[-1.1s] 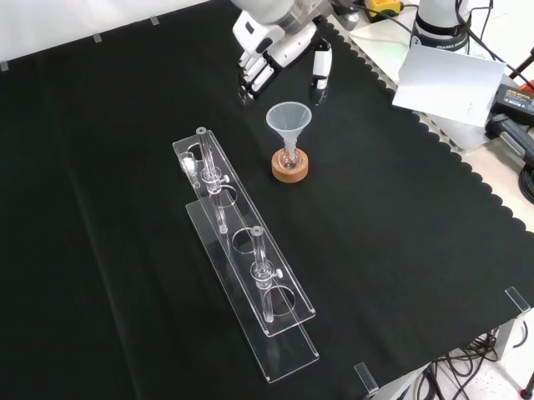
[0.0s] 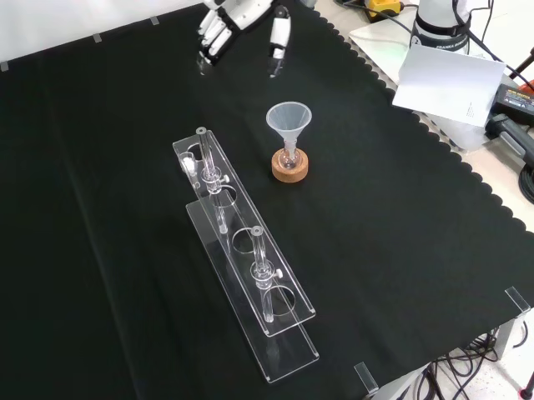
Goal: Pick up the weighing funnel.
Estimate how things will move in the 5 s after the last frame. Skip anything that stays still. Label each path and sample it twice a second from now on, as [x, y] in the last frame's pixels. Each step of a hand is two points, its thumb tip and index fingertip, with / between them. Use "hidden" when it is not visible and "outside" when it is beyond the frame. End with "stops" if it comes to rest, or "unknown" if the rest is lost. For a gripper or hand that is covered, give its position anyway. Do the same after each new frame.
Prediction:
white five-fingered robot hand: [273, 75]/[204, 72] [243, 70]/[180, 68] [224, 101]/[169, 106] [211, 124]/[161, 129] [209, 137]/[163, 144] [209, 144]/[165, 150] [209, 149]/[167, 155] [209, 153]/[168, 159] [210, 156]/[168, 163] [210, 159]/[171, 167] [207, 161]/[174, 167]

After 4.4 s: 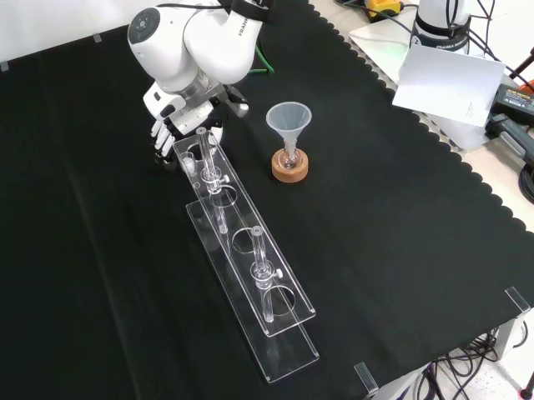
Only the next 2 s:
small glass weighing funnel: [190, 168] [191, 168] [191, 168] [189, 149] [187, 131]
white five-fingered robot hand: [210, 158]/[170, 167] [208, 161]/[173, 167] [205, 163]/[176, 167] [205, 147]/[174, 147] [204, 131]/[171, 128]

